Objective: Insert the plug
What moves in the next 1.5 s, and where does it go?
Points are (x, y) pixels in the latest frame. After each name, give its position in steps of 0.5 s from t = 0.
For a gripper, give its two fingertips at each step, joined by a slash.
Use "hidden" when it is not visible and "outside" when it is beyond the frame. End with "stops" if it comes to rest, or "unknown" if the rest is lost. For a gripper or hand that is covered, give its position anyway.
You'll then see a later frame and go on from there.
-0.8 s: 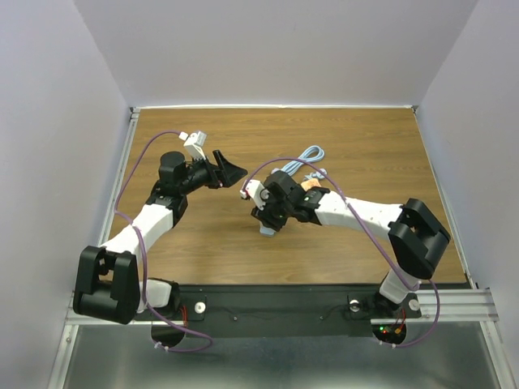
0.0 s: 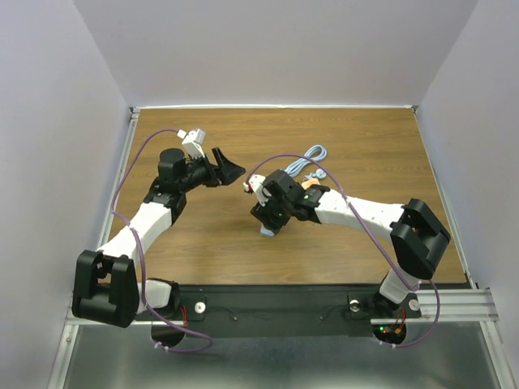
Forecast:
robot's left gripper: (227, 170)/(244, 169) (215, 153)/(236, 152) (201, 151)/(225, 148) (196, 144)/(221, 140)
robot's right gripper: (264, 228)/(273, 214) (268, 185)/(292, 169) (347, 154)/(375, 162) (366, 155)/(392, 169)

